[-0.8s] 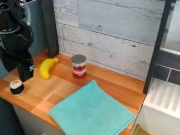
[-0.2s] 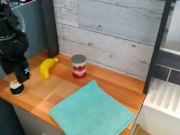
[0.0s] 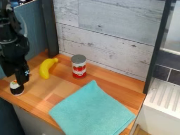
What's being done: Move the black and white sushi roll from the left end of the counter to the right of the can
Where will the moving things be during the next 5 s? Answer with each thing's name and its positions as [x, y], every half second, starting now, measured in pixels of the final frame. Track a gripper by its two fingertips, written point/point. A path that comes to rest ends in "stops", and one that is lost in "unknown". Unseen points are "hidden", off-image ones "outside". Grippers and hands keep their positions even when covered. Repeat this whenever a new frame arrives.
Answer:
black and white sushi roll: [17, 88] [17, 88] [17, 88] [17, 88] [18, 87] [40, 79] [85, 70] [112, 79] [122, 84] [122, 85] [122, 86]
black robot gripper: [11, 75]/[22, 83] [11, 77]/[23, 85] [11, 80]/[22, 87] [10, 83]/[22, 91] [12, 85]/[22, 90] [35, 78]/[44, 83] [81, 69]/[89, 74] [108, 77]/[116, 84] [118, 82]/[125, 89] [113, 77]/[123, 85] [109, 71]/[120, 81]

